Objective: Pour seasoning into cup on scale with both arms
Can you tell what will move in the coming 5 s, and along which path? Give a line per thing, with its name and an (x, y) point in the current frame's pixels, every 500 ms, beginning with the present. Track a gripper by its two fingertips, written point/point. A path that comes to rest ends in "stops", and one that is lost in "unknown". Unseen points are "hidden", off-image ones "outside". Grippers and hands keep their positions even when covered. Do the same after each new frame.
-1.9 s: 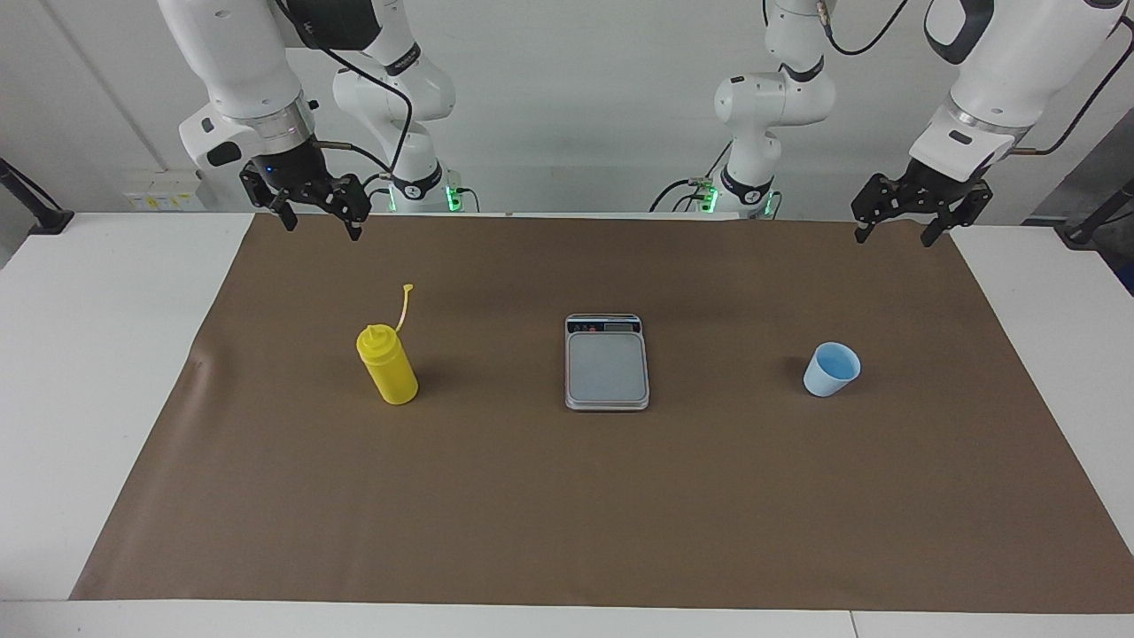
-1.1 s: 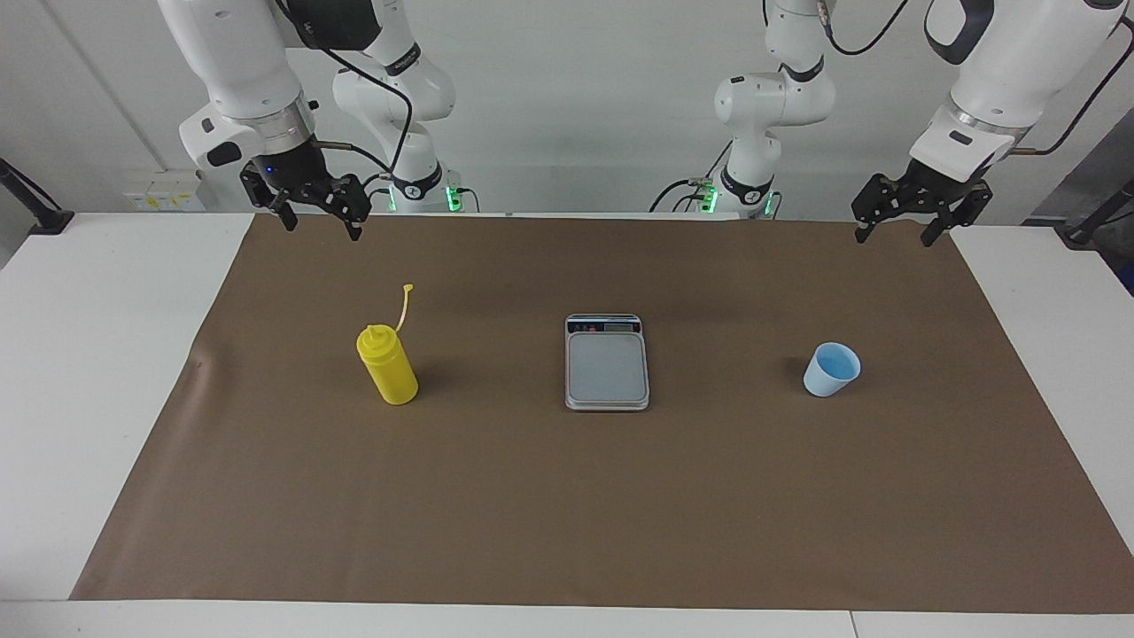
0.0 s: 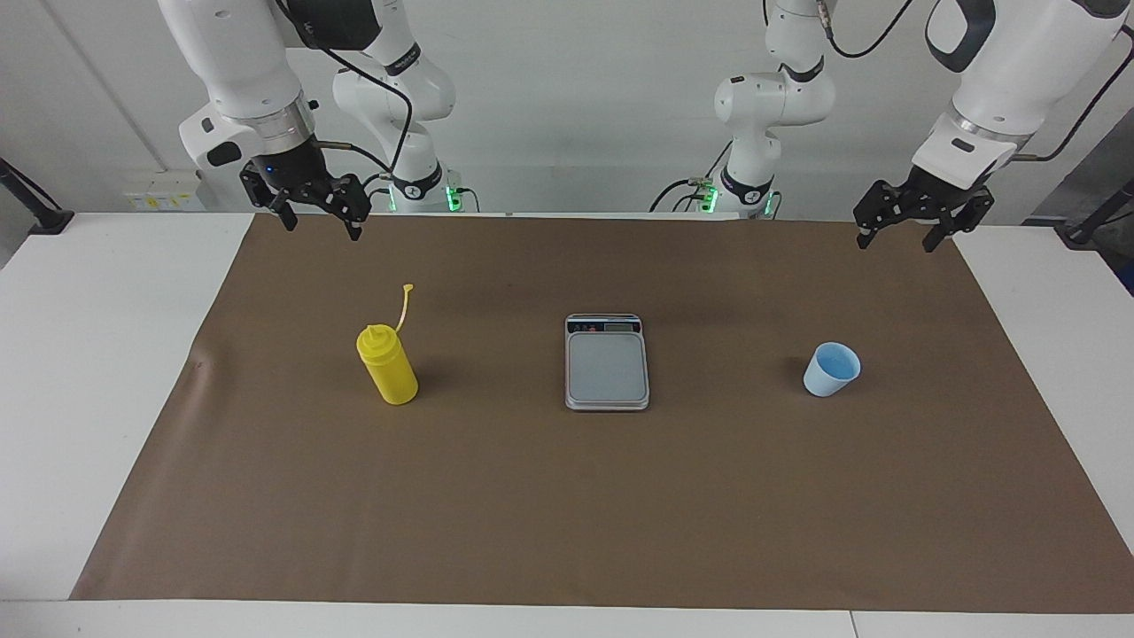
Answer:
light blue cup: (831, 369) (831, 369) (831, 369) (831, 369) (832, 367) (809, 363) (740, 357) (667, 353) (614, 350) stops
robot's left gripper: (867, 245)/(928, 247) (875, 323)/(930, 322) (863, 360)/(904, 347) (844, 366)/(882, 352) (840, 367)/(860, 361) (856, 363)/(857, 363) (791, 353)/(792, 353) (669, 349)/(671, 349) (630, 351)/(632, 351) (622, 352)/(624, 352) (622, 357)/(641, 354)

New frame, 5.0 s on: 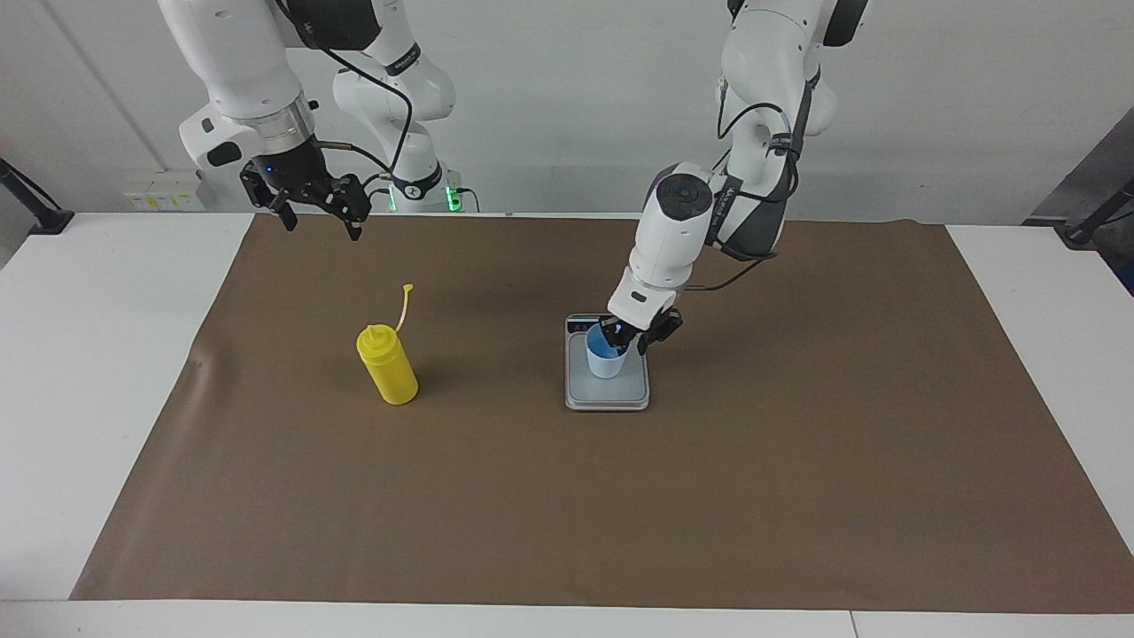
robot's left gripper: (622, 356)/(639, 354) (681, 343)/(732, 336) (794, 335)/(848, 330) (865, 317)/(920, 316) (904, 276)/(963, 276) (884, 229)/(948, 233) (879, 218)/(944, 222) (869, 224)/(931, 228) (877, 223)/(939, 226) (888, 223)/(949, 225) (888, 223)/(949, 225)
robot's right gripper: (295, 226)/(354, 235) (295, 226)/(354, 235) (295, 226)/(354, 235) (295, 226)/(354, 235) (295, 225)/(355, 234) (266, 226)/(322, 239) (271, 237)/(299, 266) (284, 281)/(291, 319) (299, 306)/(296, 349) (310, 340)/(303, 383) (313, 345)/(306, 388)

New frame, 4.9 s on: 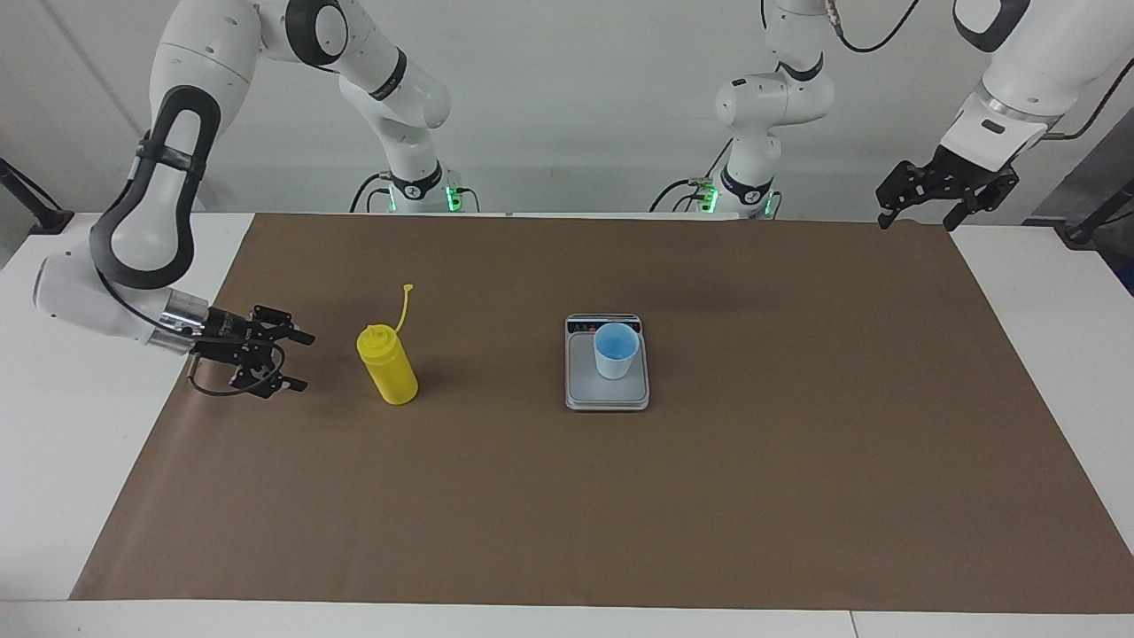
yellow squeeze bottle: (388, 363) (388, 363) (388, 363) (388, 363) (389, 364) (395, 367) (444, 360) (490, 355) (515, 358) (525, 359) (526, 363)
robot's right gripper: (312, 344)/(305, 386) (332, 347)/(325, 390) (349, 345)/(340, 389) (375, 351)/(367, 395) (388, 349)/(381, 392) (396, 353)/(391, 383) (445, 345)/(443, 370) (495, 341)/(499, 365) (516, 345)/(525, 368) (526, 340)/(541, 361) (523, 346)/(538, 369)

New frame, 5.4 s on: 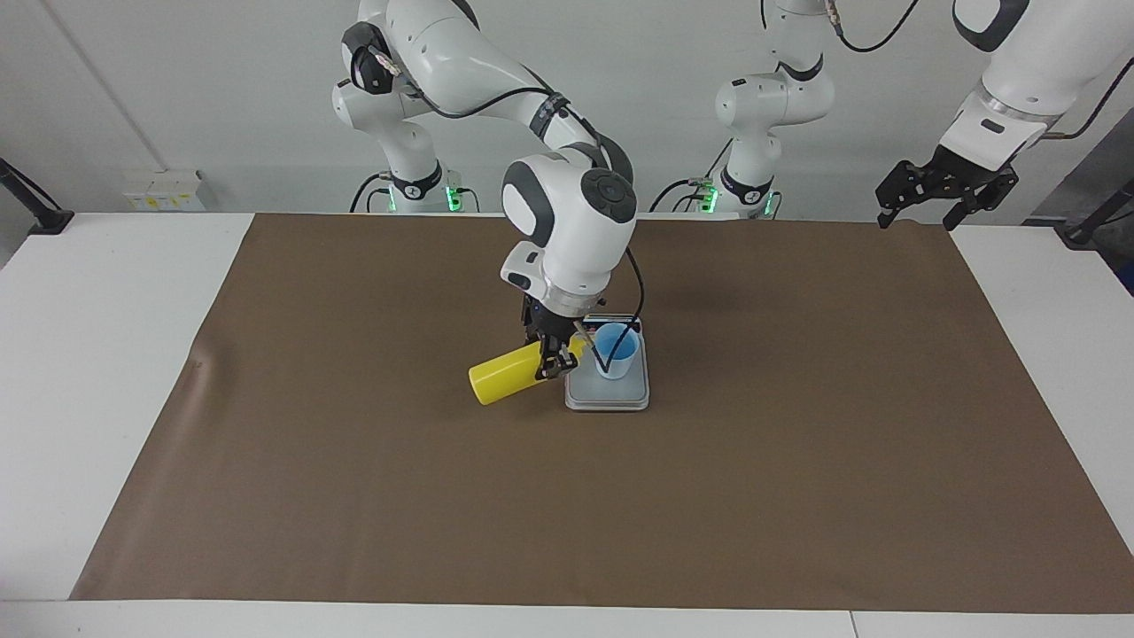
yellow squeeze bottle: (526, 367) (531, 367) (531, 365) (532, 363) (533, 363) (529, 360) (502, 342) (453, 318) (414, 323) (399, 329) (402, 329)
robot's right gripper: (530, 352)/(541, 376) (534, 354)/(545, 378) (534, 352)/(545, 376) (536, 351)/(548, 374) (537, 350)/(550, 373) (536, 346)/(548, 370) (515, 334)/(521, 360) (450, 301)/(453, 329) (412, 309)/(412, 337) (402, 311)/(398, 338) (403, 317)/(398, 340)

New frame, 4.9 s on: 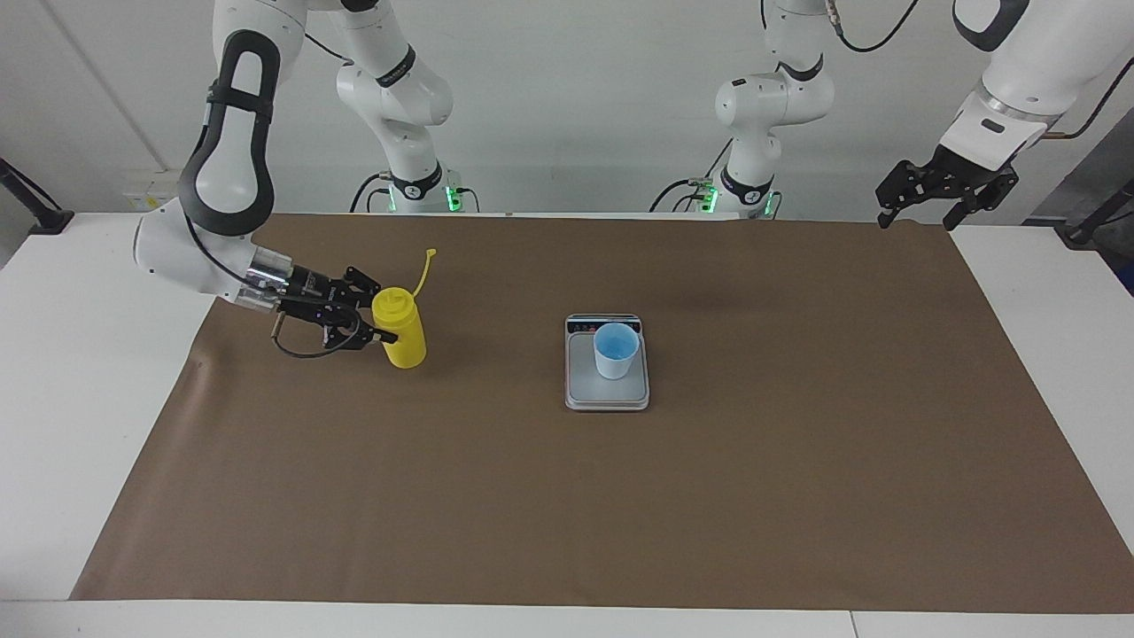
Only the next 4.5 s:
robot's left gripper: (888, 223)/(949, 224) (878, 222)/(939, 224) (874, 223)/(936, 226) (877, 228)/(939, 231) stops
robot's right gripper: (402, 314)/(397, 339) (406, 319)/(401, 341) (398, 312)/(386, 353) (371, 300)/(362, 340) (336, 271)/(341, 306) (360, 267)/(395, 293) (340, 258)/(389, 277) (325, 239)/(385, 248) (322, 238)/(384, 241) (302, 240)/(366, 240)

